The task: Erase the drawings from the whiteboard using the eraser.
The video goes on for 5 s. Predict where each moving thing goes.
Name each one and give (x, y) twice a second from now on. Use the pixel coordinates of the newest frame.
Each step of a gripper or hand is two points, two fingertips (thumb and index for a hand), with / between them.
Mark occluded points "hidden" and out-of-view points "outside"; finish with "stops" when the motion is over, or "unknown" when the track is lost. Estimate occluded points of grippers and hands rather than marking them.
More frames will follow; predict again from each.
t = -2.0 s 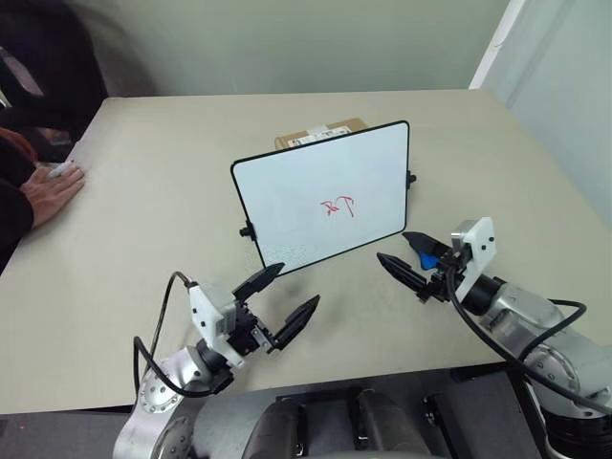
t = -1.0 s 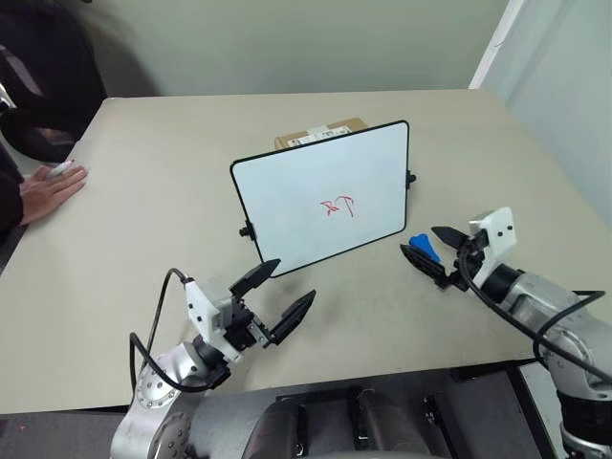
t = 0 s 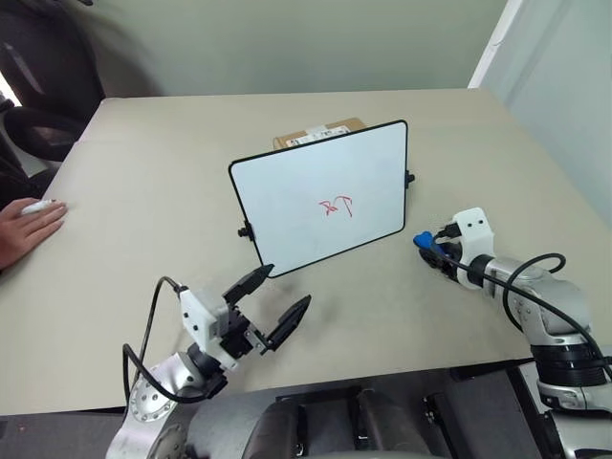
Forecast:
blue eraser: (429, 246) (424, 250) hidden (428, 251) (428, 251) (428, 250) (428, 249) (427, 248) (425, 248) (395, 231) (351, 201)
left gripper: (274, 265)/(311, 295) (265, 260)/(303, 288) (262, 258)/(301, 287) (258, 255)/(296, 284) (259, 256)/(297, 285) (263, 258)/(301, 288) (266, 261)/(304, 290) (268, 261)/(306, 291) stops
right gripper: (419, 250)/(433, 240) (408, 241)/(421, 235) (401, 230)/(411, 224) (357, 201)/(367, 193) (364, 214)/(376, 206) (384, 233)/(403, 223) (403, 252)/(431, 240) (413, 257)/(435, 245) (422, 257)/(434, 250) (395, 241)/(405, 233) (351, 213)/(362, 205)

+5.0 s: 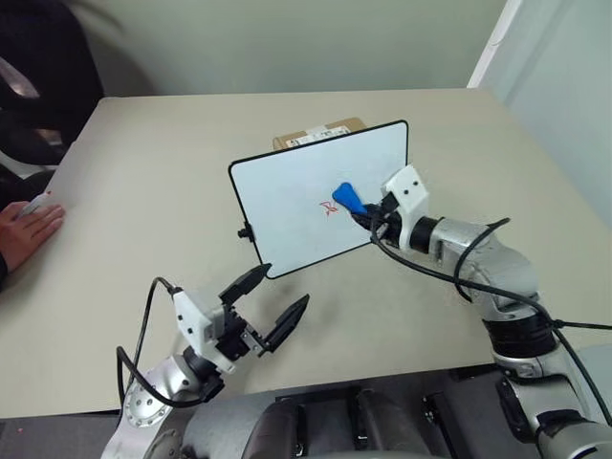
blue eraser: (351, 201) (353, 202) (354, 203) (349, 201) (338, 199) (336, 208) (343, 218) (337, 197) (330, 215) (324, 219) (318, 214)
right gripper: (351, 213)/(362, 205) (353, 214)/(365, 205) (355, 214)/(367, 205) (350, 213)/(361, 205) (340, 211)/(352, 203) (337, 220)/(348, 211) (345, 229)/(356, 221) (338, 209)/(349, 201) (333, 227)/(342, 217) (326, 231)/(336, 221) (320, 226)/(331, 216)
human hand: (28, 202)/(59, 206) (25, 204)/(57, 207) (22, 205)/(55, 208) (22, 206)/(54, 208) (21, 206)/(54, 208) (25, 203)/(56, 207) (21, 207)/(54, 208) (23, 205)/(55, 208) (17, 208)/(50, 211) stops

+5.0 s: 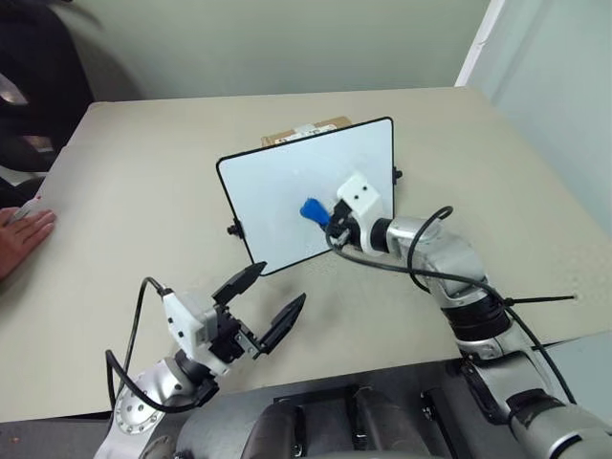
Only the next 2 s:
blue eraser: (318, 214) (356, 177) (429, 217) (429, 251) (423, 255)
left gripper: (267, 261)/(305, 293) (269, 258)/(309, 290) (277, 261)/(316, 293) stops
right gripper: (320, 226)/(331, 216) (356, 191)/(368, 183) (424, 229)/(439, 223) (422, 253)/(441, 243) (420, 242)/(440, 227)

